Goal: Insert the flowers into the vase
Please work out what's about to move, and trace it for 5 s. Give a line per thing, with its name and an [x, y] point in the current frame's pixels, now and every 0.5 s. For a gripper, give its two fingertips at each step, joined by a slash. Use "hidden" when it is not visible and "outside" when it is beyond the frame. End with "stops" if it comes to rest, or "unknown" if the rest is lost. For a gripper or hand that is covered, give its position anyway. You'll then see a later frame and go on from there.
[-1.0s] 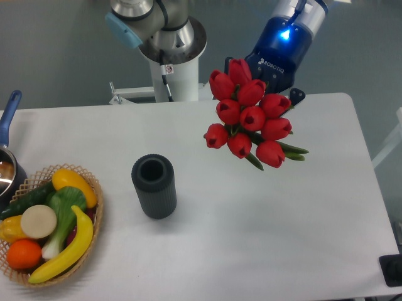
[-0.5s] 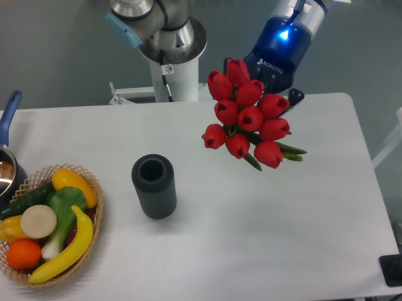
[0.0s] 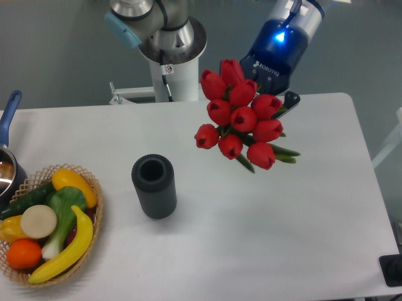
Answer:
red tulip bouquet: [242, 119] [202, 132] [175, 133] [148, 133] [134, 132] [138, 133] [139, 137] [148, 145] [148, 150] [150, 152] [151, 153]
gripper: [243, 139]/[223, 128] [213, 153]/[194, 141] [155, 161]/[139, 147] [143, 159]/[128, 143] [139, 157]/[126, 142] [142, 157]/[130, 142] [142, 160]/[130, 146] [150, 165]/[139, 151] [149, 170]/[138, 156] [150, 170]/[139, 157] [153, 171]/[142, 158]

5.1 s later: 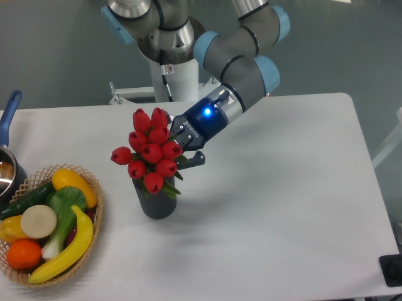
red tulip bouquet: [151, 154] [152, 157] [153, 161] [153, 165] [154, 166] [155, 168] [155, 167] [153, 165] stops
gripper: [153, 172]/[142, 159] [155, 177]/[144, 164] [155, 178]/[144, 165] [155, 180]/[145, 167] [155, 181]/[145, 169] [157, 183]/[147, 170] [157, 182]/[146, 170] [163, 185]/[145, 163] [168, 184]/[143, 155] [173, 177]/[147, 150] [186, 169]/[158, 144]

